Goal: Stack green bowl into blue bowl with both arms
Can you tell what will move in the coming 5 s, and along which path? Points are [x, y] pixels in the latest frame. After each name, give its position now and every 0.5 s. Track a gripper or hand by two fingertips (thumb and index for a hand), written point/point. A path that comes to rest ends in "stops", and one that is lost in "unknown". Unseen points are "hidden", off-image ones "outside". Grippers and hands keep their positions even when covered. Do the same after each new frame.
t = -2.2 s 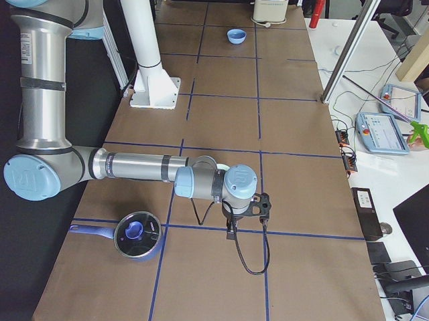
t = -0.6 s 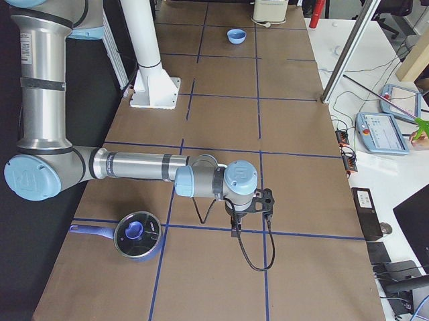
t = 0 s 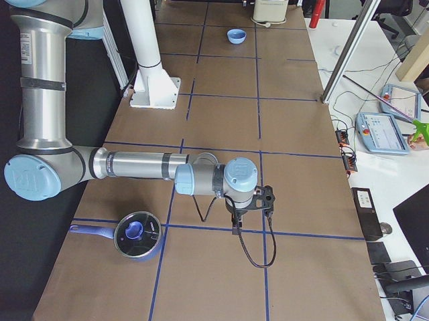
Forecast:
blue bowl: [236, 36] [236, 36] [236, 36] [239, 39] [243, 42] [247, 45] [240, 66] [233, 84] [231, 87] [229, 90] [229, 90]
robot's left gripper: [245, 2]/[245, 6] [239, 21]/[241, 25] [236, 28]/[238, 33] [236, 32]/[237, 34] [236, 34]/[236, 34] [244, 40]/[244, 41] [238, 65]/[239, 65] [228, 81]/[228, 81] [226, 82]/[227, 84] [233, 70]/[236, 76] [236, 51]/[239, 56]
robot's right gripper: [236, 204]/[236, 228] [236, 204]/[236, 229] [236, 204]/[236, 229] [237, 204]/[236, 228] [238, 202]/[238, 226] [239, 198]/[240, 223] [239, 195]/[240, 219] [240, 191]/[241, 215] [240, 187]/[241, 211] [240, 183]/[241, 207] [238, 176]/[236, 198]

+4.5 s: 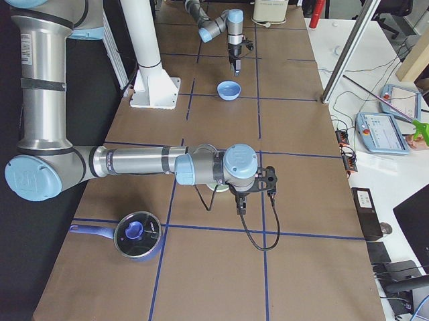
green bowl: [219, 178] [219, 178] [219, 178] [219, 178] [219, 178] [230, 155] [243, 127] [237, 104] [231, 81] [230, 82] [229, 86]
robot's left gripper: [233, 70]/[236, 76] [236, 51]/[239, 56] [236, 42]/[239, 48] [236, 41]/[239, 47] [237, 41]/[240, 47] [237, 41]/[239, 47] [241, 32]/[241, 39] [245, 20]/[243, 27] stops
robot's right gripper: [240, 183]/[241, 207] [238, 176]/[236, 198] [227, 174]/[225, 193] [217, 182]/[214, 200] [216, 188]/[214, 198] [218, 184]/[218, 185] [240, 140]/[240, 141] [246, 94]/[246, 95] [232, 86]/[232, 87] [227, 88]/[227, 89] [227, 87]/[226, 90]

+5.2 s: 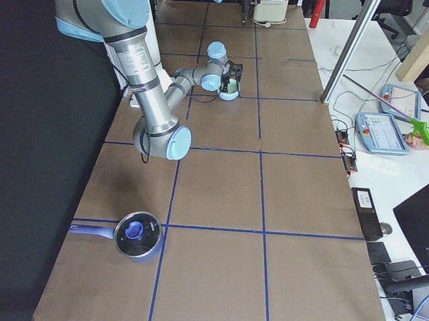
human hand: [409, 134]/[405, 140] [409, 133]/[405, 139] [409, 132]/[405, 138] [410, 132]/[406, 138] [411, 132]/[407, 138] [413, 131]/[409, 137] [414, 130]/[411, 136] [415, 130]/[412, 136] stops
robot's left gripper: [247, 18]/[245, 25] [247, 16]/[245, 24] [250, 6]/[248, 12] outside/[246, 3] outside/[244, 1] stops
robot's right gripper: [227, 85]/[226, 92] [234, 83]/[231, 97] [246, 101]/[246, 116] [253, 136]/[257, 152] [251, 163]/[257, 182] [243, 191]/[247, 213] [232, 209]/[232, 233] [231, 213]/[230, 238] stops

